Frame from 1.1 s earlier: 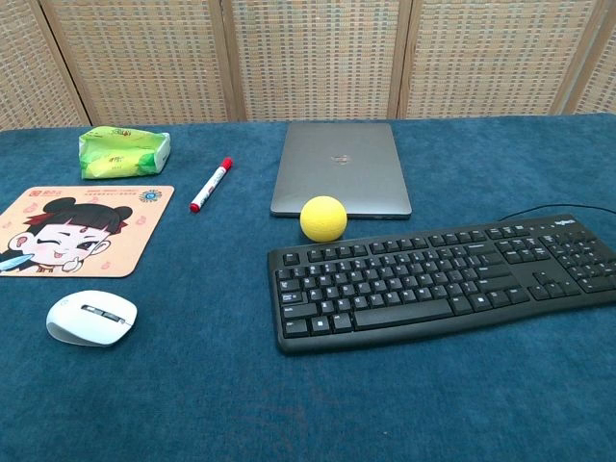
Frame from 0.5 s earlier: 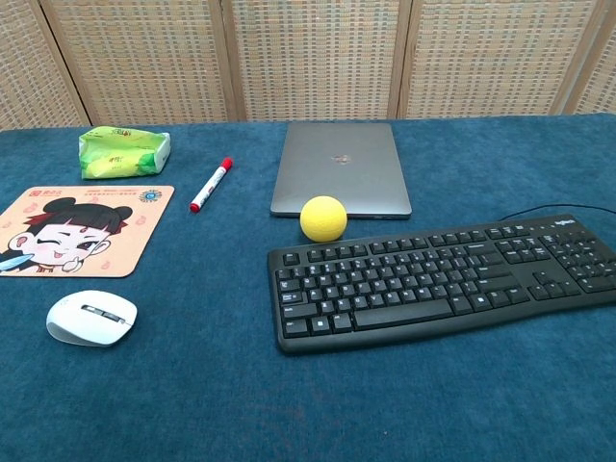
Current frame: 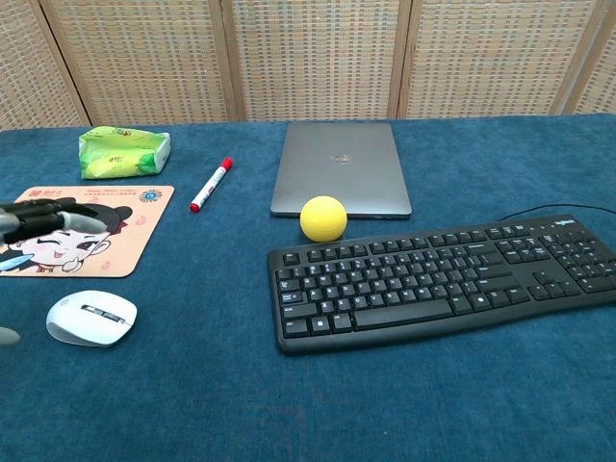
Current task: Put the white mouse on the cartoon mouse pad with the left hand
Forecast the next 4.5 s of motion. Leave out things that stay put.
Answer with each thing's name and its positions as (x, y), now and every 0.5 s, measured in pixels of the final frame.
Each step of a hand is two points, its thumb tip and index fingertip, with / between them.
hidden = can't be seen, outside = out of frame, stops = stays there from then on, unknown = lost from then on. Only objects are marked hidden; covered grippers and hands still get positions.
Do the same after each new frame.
white computer mouse: (91, 319) (91, 319) (81, 318) (48, 264) (20, 210) (19, 217) (36, 219) (51, 220) (52, 215) (52, 215)
left robot hand: (17, 338)/(104, 228) (67, 354)/(133, 283) (82, 351)/(122, 298) (66, 284)/(87, 240) (52, 211)/(45, 186) (53, 212)/(31, 194) (69, 212)/(41, 198) (80, 212)/(49, 196) (82, 175)/(43, 137) (50, 126)/(29, 44)

